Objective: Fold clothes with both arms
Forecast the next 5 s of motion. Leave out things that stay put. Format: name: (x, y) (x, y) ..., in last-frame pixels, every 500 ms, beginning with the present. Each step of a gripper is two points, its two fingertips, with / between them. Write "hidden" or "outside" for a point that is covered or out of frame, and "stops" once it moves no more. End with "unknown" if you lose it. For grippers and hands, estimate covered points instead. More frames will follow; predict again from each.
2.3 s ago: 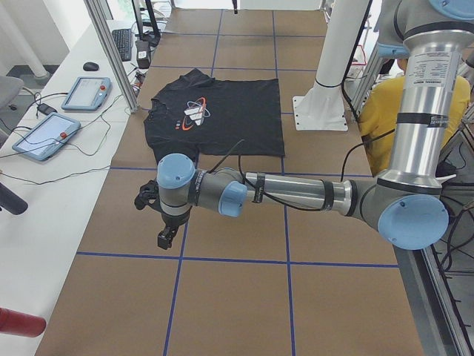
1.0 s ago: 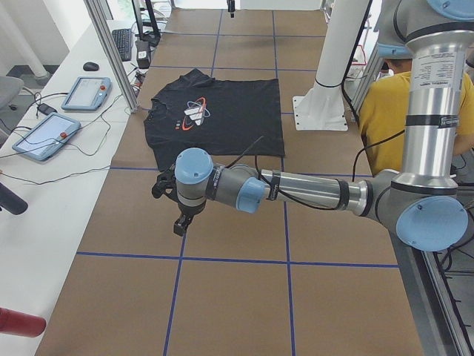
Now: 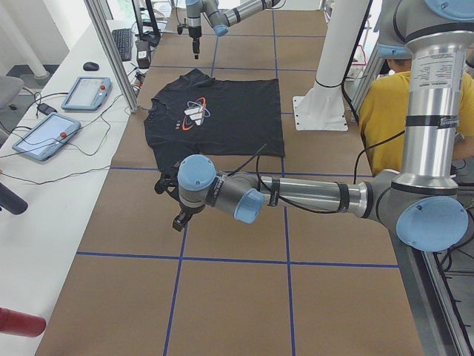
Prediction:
robot's left gripper: (183, 224)/(199, 203) (183, 222)/(199, 201) (183, 222)/(199, 201) (183, 222)/(199, 201) (183, 222)/(200, 201) (183, 222)/(200, 200) (183, 221)/(200, 200) (179, 214)/(195, 193) (169, 169)/(181, 150) (154, 164)/(166, 148) (154, 170)/(164, 155)
robot's right gripper: (198, 58)/(199, 53) (194, 67)/(196, 62) (194, 70)/(196, 65) (196, 71)/(196, 69) (195, 69)/(195, 68) (196, 72)/(197, 72) (193, 84)/(193, 84) (191, 89)/(191, 89) (187, 90)/(191, 86) (193, 81)/(198, 78) (200, 74)/(204, 72)

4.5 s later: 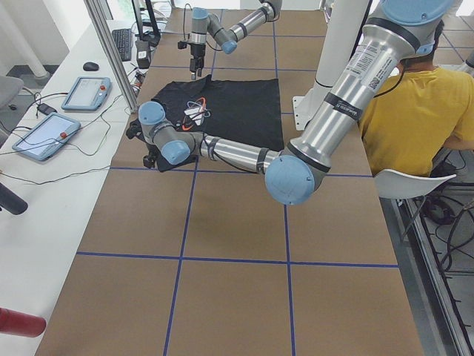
robot's left gripper: (154, 165)/(165, 149) (154, 169)/(164, 155) (155, 170)/(163, 158) (155, 172)/(163, 162) (156, 173)/(162, 164) (158, 172)/(163, 166) (158, 161)/(158, 161) (163, 133)/(163, 133) (170, 122)/(171, 122) (169, 125)/(170, 121) (173, 121)/(177, 105)
robot's right gripper: (194, 80)/(199, 77) (200, 74)/(205, 72) (201, 73)/(205, 71) (201, 73)/(205, 71) (201, 74)/(206, 71) (201, 74)/(206, 72) (201, 75)/(206, 72) (202, 76)/(207, 74) (203, 77)/(207, 75) (203, 78)/(207, 75) (210, 78)/(215, 76)

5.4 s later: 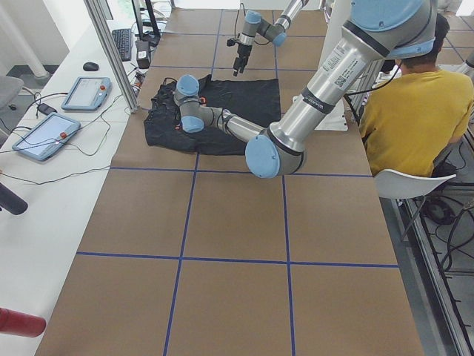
robot's left gripper: (175, 121)/(179, 104) (176, 115)/(180, 98) (177, 113)/(181, 96) (177, 113)/(181, 96) (178, 114)/(182, 97) (193, 115)/(195, 97) (231, 133)/(230, 115) (261, 152)/(258, 135) (281, 154)/(276, 139) (287, 154)/(283, 142) (288, 156)/(284, 144)
robot's right gripper: (234, 76)/(240, 73) (259, 77)/(265, 74) (270, 81)/(276, 77) (274, 82)/(280, 79) (278, 82)/(279, 82) (281, 76)/(281, 76) (284, 74)/(284, 74) stops

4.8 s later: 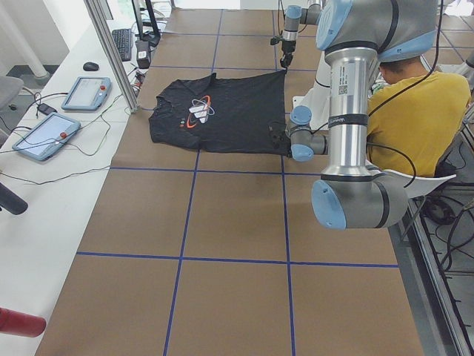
black printed T-shirt: (220, 113) (220, 113) (222, 112) (224, 111) (218, 111) (209, 112) (205, 112) (201, 112) (199, 112) stops
robot's left gripper: (288, 155)/(284, 144) (288, 156)/(284, 145) (286, 148)/(285, 148) (292, 136)/(292, 136) (284, 118)/(284, 118) (243, 114)/(243, 114) (206, 124)/(206, 124) (190, 126)/(190, 126) (181, 129)/(181, 129) (176, 139)/(176, 138) (173, 142)/(173, 141)
robot's right gripper: (285, 74)/(285, 74) (285, 74)/(285, 74) (285, 74)/(285, 74) (285, 69)/(286, 69) (282, 58)/(282, 57) (251, 56)/(251, 56) (227, 52)/(227, 52) (215, 51)/(215, 51) (204, 59)/(204, 59) (198, 66)/(199, 66) (193, 71)/(193, 71)

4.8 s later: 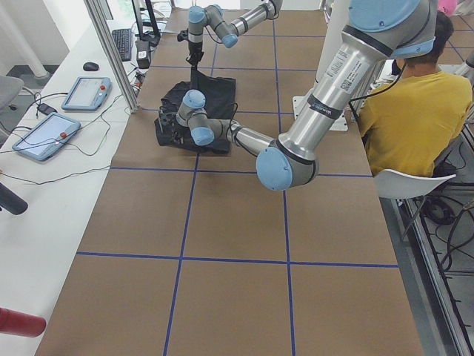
black printed T-shirt: (197, 113) (197, 114) (197, 114) (196, 115) (196, 115) (196, 115) (196, 115) (201, 113) (212, 107) (223, 101) (234, 99)
robot's left gripper: (174, 141)/(174, 141) (173, 143)/(173, 140) (174, 143)/(172, 139) (174, 144)/(172, 135) (174, 144)/(172, 134) (173, 144)/(171, 134) (172, 144)/(170, 134) (172, 144)/(170, 134) (172, 144)/(170, 134) (174, 138)/(172, 127) (197, 131)/(195, 121)
robot's right gripper: (195, 69)/(196, 69) (190, 74)/(190, 74) (187, 77)/(188, 77) (184, 77)/(192, 73) (206, 74)/(216, 71) (221, 79)/(231, 76) (225, 81)/(233, 78) (229, 81)/(230, 80) (232, 78)/(232, 78) (259, 72)/(259, 72) (288, 75)/(288, 75)

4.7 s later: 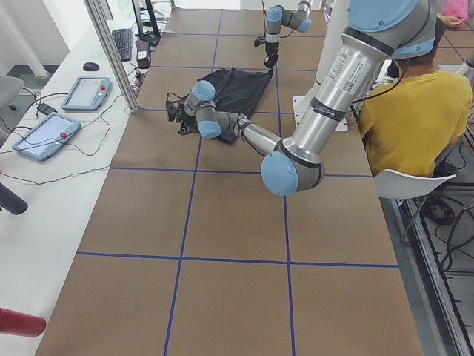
black printed T-shirt: (227, 99) (238, 98) (248, 97) (248, 97) (248, 97) (242, 99) (236, 101) (227, 103) (217, 106) stops
robot's left gripper: (180, 133)/(178, 122) (202, 131)/(201, 120) (223, 133)/(221, 122) (238, 139)/(235, 130) (241, 140)/(239, 132) (239, 134)/(239, 134) (212, 130)/(212, 130) (171, 124)/(171, 124) (159, 118)/(159, 117) (153, 120)/(155, 110) (162, 136)/(165, 120)
robot's right gripper: (271, 73)/(271, 73) (296, 76)/(296, 76) (283, 72)/(288, 69) (263, 68)/(273, 63) (260, 69)/(270, 65) (260, 69)/(270, 64) (259, 68)/(269, 64) (256, 67)/(266, 63) (252, 67)/(262, 64) (249, 73)/(259, 70) (257, 81)/(261, 76)

